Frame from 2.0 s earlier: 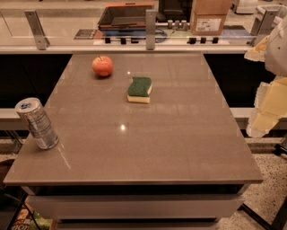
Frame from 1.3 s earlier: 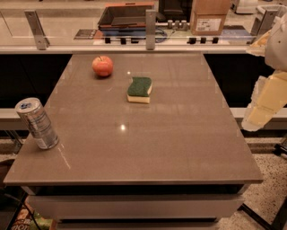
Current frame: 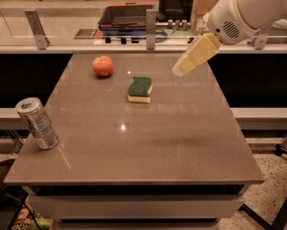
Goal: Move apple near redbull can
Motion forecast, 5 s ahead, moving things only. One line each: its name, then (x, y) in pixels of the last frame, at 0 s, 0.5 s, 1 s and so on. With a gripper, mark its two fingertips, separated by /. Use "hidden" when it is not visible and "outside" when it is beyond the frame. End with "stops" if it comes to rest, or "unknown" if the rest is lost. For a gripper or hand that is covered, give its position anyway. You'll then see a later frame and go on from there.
robot gripper with yellow fingers: (177, 72)/(205, 18) (155, 64)/(186, 22) (141, 60)/(170, 24) (130, 60)/(157, 26) (120, 66)/(145, 32) (109, 68)/(133, 37) (94, 72)/(118, 44) (88, 75)/(112, 48) (88, 76)/(110, 50) (90, 75)/(108, 53) (93, 72)/(101, 59)

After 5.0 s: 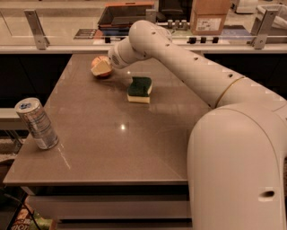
red apple: (102, 66) (101, 66) (101, 66) (102, 64) (106, 57) (110, 53) (112, 52) (114, 56) (117, 61) (108, 74) (99, 87)
robot gripper with yellow fingers: (93, 72)/(101, 59) (92, 72)/(100, 59) (92, 72)/(100, 59) (93, 69)/(101, 56) (98, 62)/(105, 49) (101, 58)/(108, 44) (103, 57)/(110, 43) (104, 62)/(112, 47) (108, 68)/(115, 52) (99, 82)/(106, 65) (90, 97)/(97, 78)

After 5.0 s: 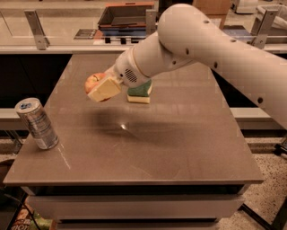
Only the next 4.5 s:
red apple: (99, 87) (88, 100) (88, 111) (90, 120) (91, 125) (87, 126) (84, 127) (83, 127) stops
robot gripper with yellow fingers: (90, 97)/(97, 78) (78, 113)/(85, 91) (77, 124)/(85, 102) (79, 132)/(87, 111) (80, 137)/(88, 116) (76, 138)/(85, 117) (74, 139)/(82, 117) (72, 142)/(84, 116) (69, 152)/(93, 109) (68, 158)/(99, 105)

